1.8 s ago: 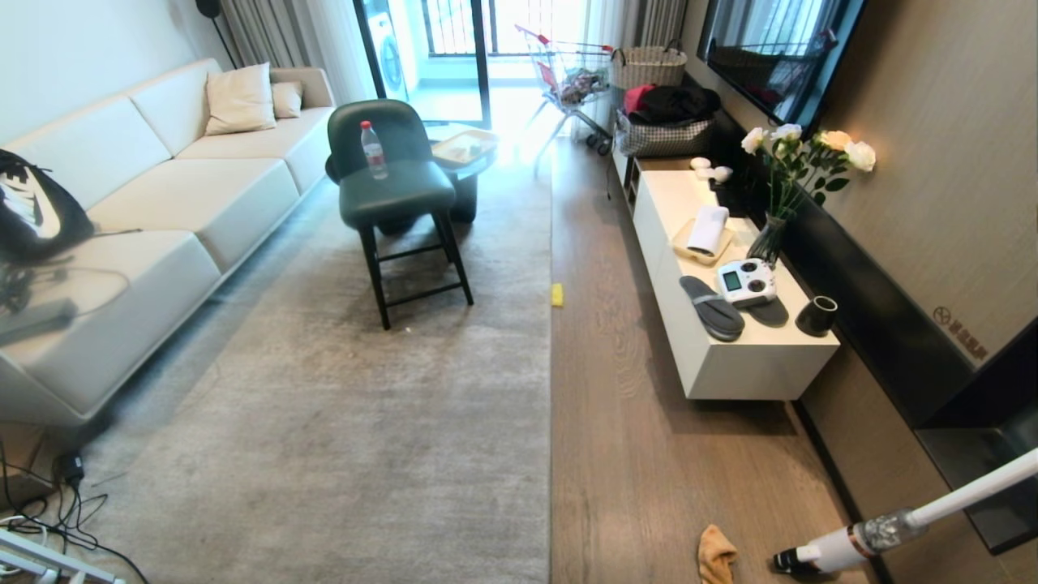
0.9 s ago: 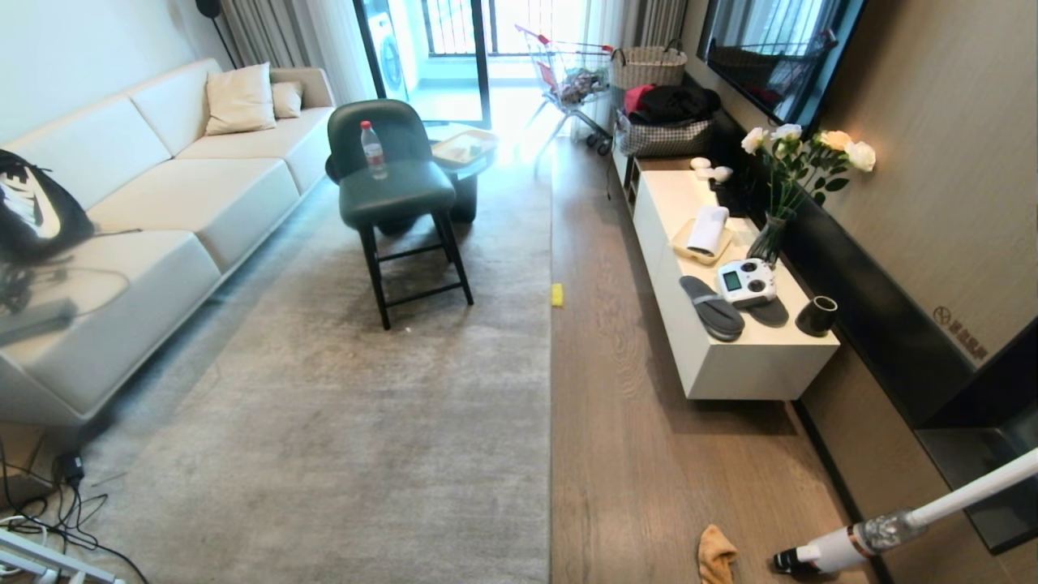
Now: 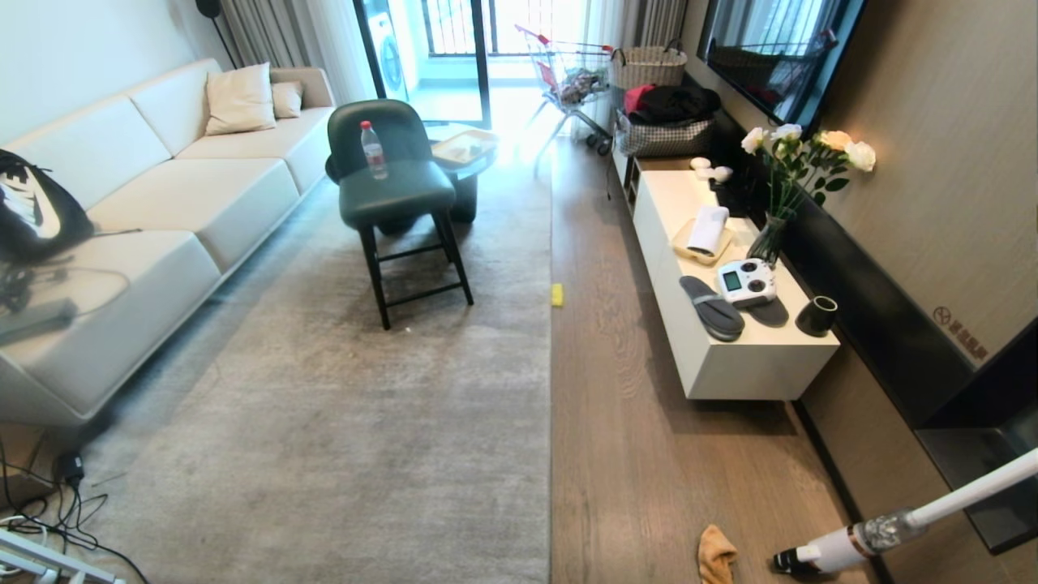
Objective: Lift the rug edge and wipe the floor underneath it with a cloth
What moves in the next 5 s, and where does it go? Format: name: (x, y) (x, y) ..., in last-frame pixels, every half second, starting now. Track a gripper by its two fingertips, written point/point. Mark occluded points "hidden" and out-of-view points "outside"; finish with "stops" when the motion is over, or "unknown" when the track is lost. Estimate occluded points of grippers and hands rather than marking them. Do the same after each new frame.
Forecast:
large gray rug: (354, 389) (354, 389) (354, 389) (354, 389) (352, 389) (350, 387) (344, 384) (337, 381) (330, 374) (325, 367) (323, 365)

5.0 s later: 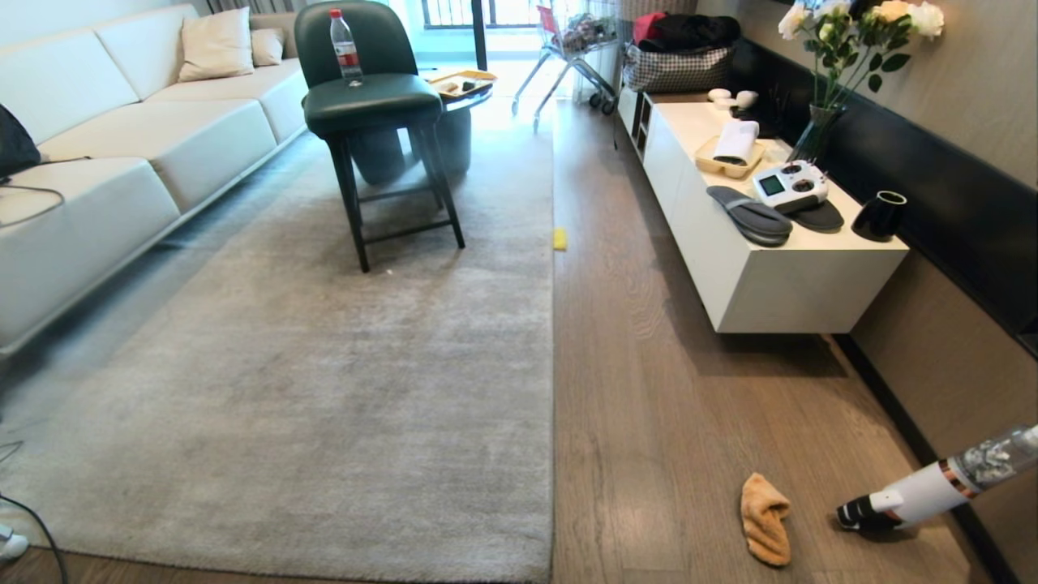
large gray rug: (323, 365) (322, 363) (321, 362) (321, 362) (321, 362) (321, 362) (321, 362) (319, 351) (313, 324) (306, 292) (301, 267)

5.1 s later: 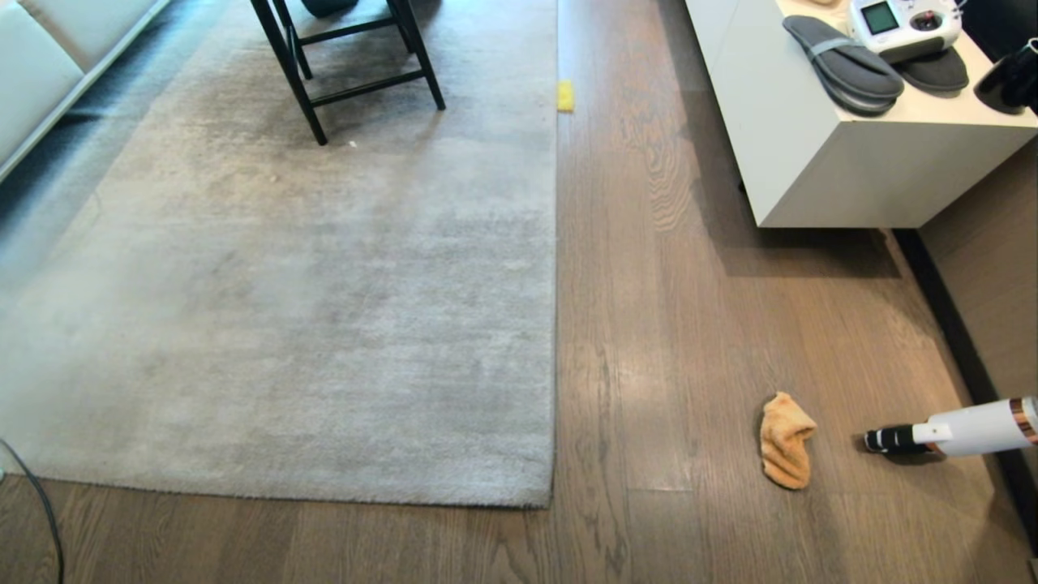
large gray rug: (300, 264) (291, 245) (285, 232) (282, 222) (283, 214) (285, 207) (286, 201) stops

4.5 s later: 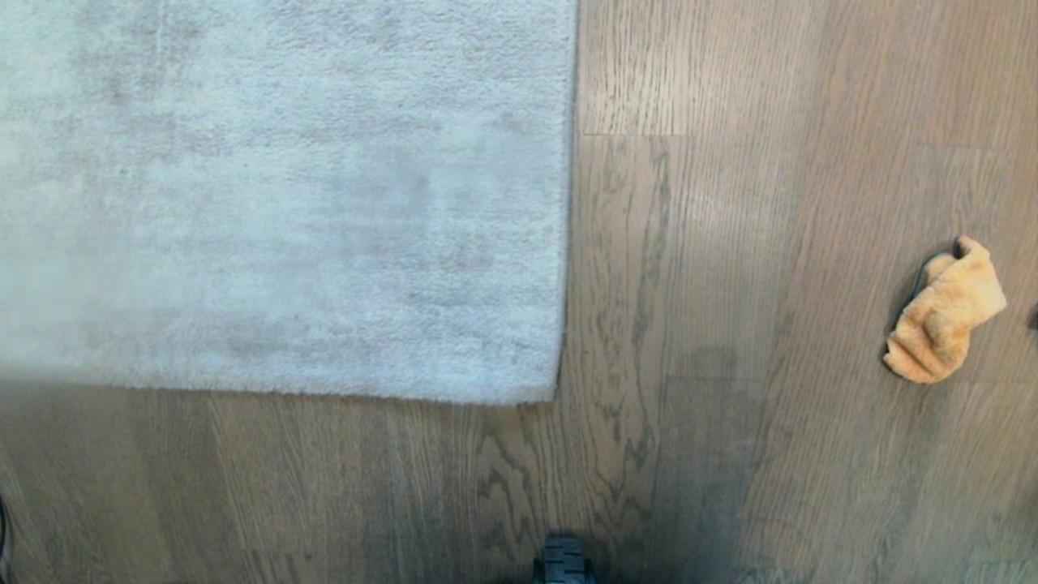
large gray rug: (289, 195) (289, 195) (289, 195) (289, 195) (271, 195) (239, 195) (224, 195) stops

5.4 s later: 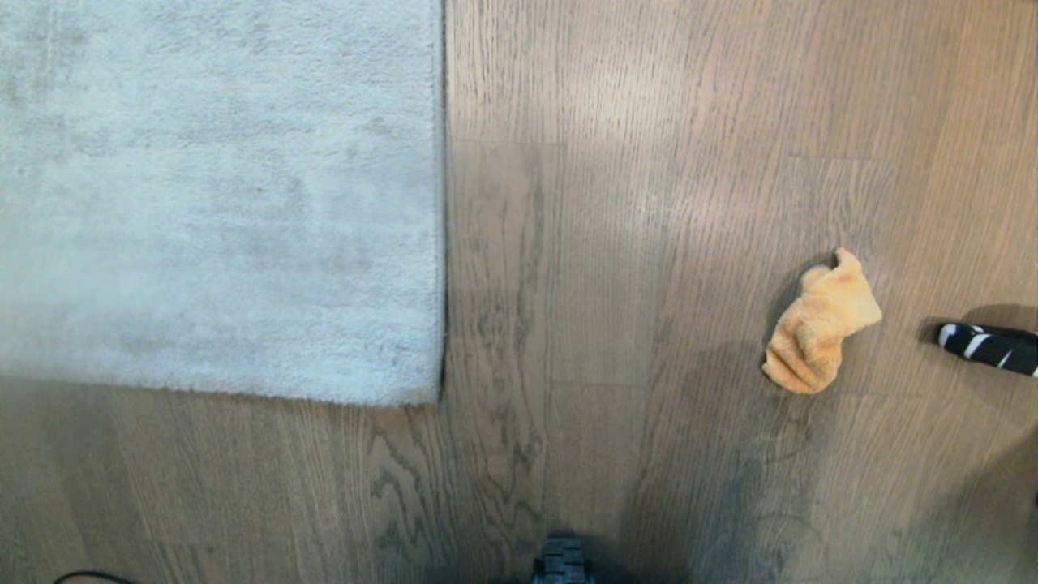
robot's left gripper: outside outside outside (56, 531)/(58, 532) (232, 496)/(234, 497) (385, 465)/(386, 466) (486, 433)/(488, 433) (493, 443)/(495, 444) (459, 446)/(471, 452) (412, 429)/(466, 450) (375, 412)/(441, 443)

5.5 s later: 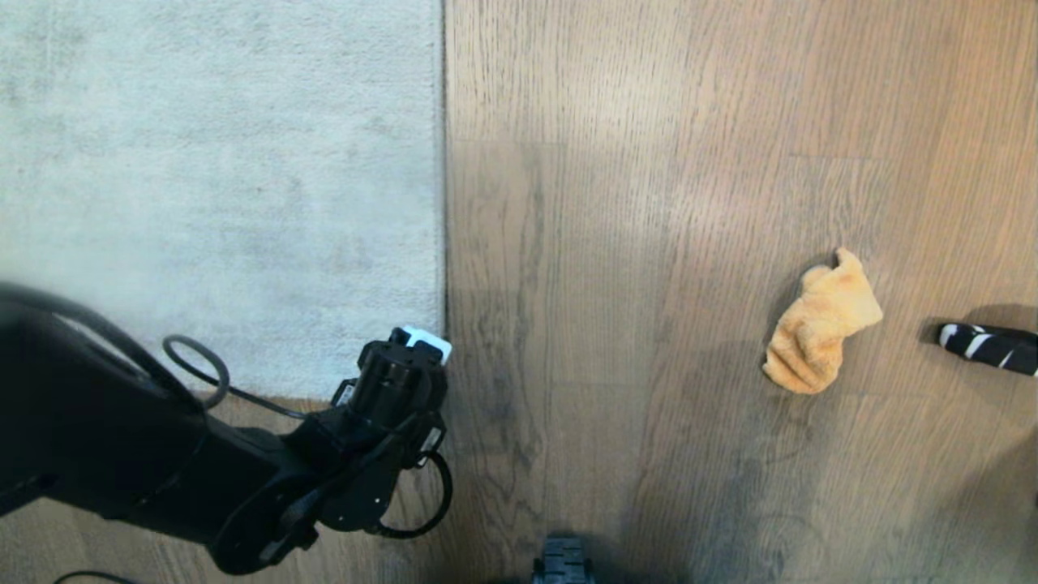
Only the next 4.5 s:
robot's left gripper: (370, 384)/(438, 417) (375, 366)/(441, 404) (377, 365)/(443, 402) (382, 358)/(445, 396) (379, 357)/(440, 399) (373, 355)/(434, 397) (364, 357)/(426, 398) (366, 359)/(408, 388) (359, 369)/(390, 389) (326, 378)/(360, 398)

